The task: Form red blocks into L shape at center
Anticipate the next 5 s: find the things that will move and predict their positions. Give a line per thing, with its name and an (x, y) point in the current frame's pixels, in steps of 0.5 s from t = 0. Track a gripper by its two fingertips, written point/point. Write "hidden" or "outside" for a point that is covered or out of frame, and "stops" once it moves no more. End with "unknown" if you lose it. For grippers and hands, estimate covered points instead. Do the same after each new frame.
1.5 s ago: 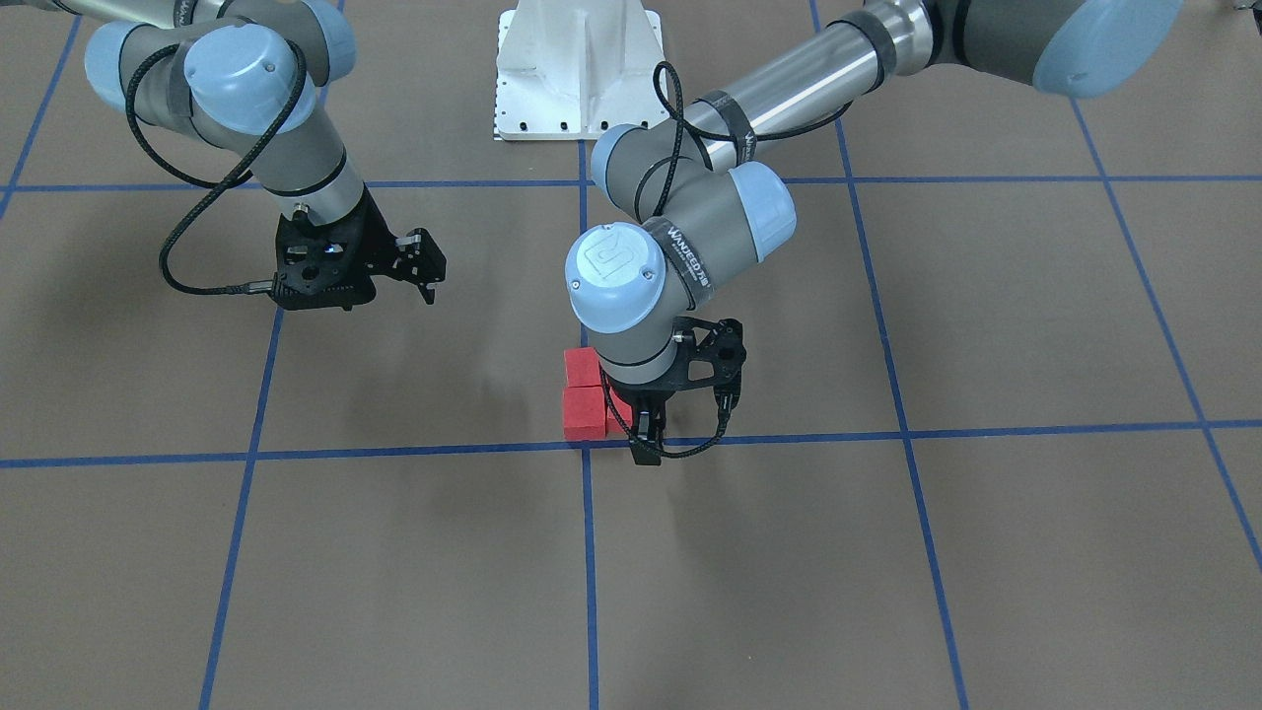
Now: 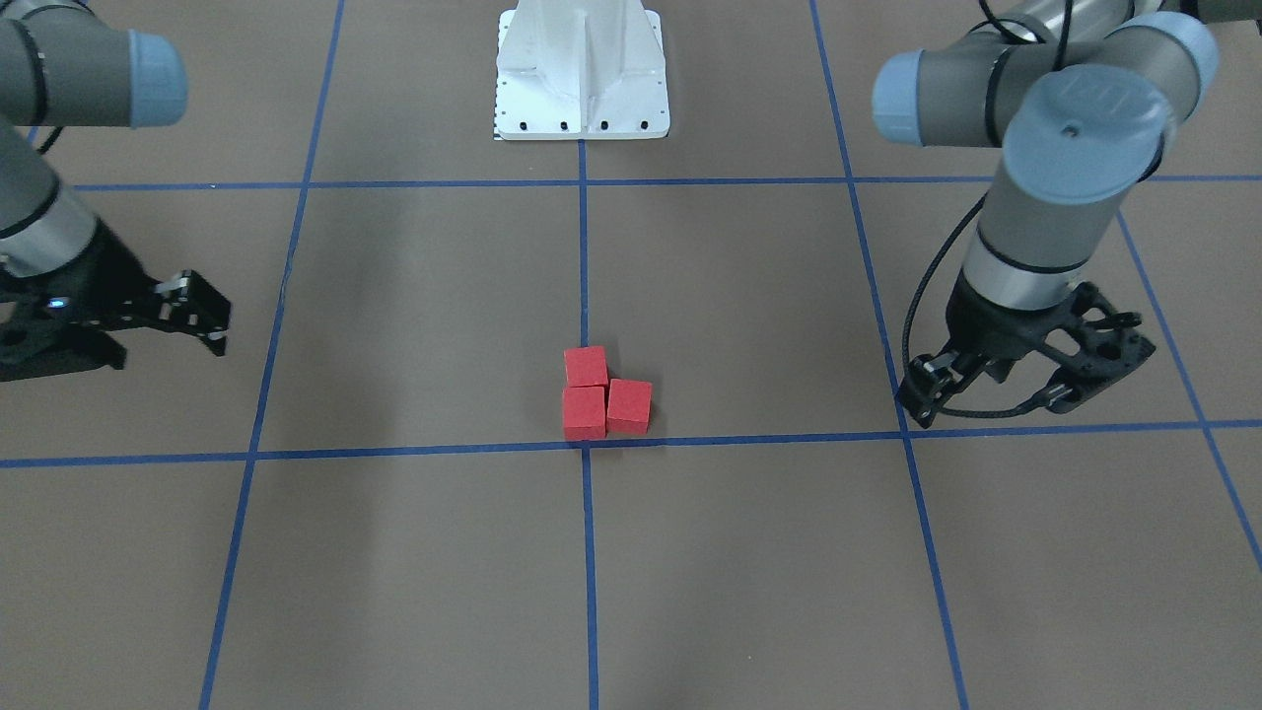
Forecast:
robot's left gripper: (990, 380)/(921, 421) (1185, 280)/(1098, 284) outside outside outside outside outside stops
robot's right gripper: (220, 350)/(127, 362) outside outside outside outside outside outside stops

